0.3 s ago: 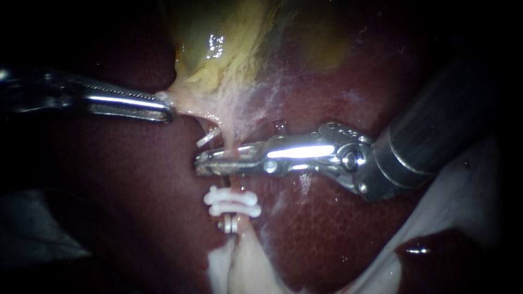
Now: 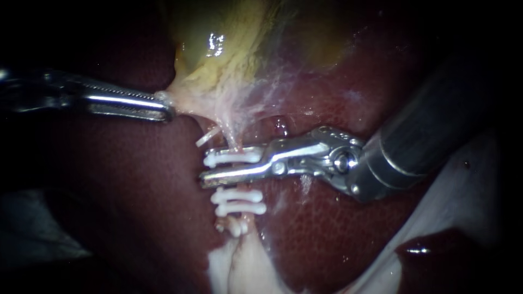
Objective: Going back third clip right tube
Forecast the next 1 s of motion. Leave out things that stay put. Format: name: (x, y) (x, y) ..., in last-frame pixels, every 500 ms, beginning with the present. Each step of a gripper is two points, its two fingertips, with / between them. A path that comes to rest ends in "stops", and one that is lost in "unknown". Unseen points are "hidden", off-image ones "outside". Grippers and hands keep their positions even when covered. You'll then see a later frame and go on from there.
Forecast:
right gripper: (207, 153)/(202, 180) (234, 151)/(232, 177) (311, 154)/(311, 204)

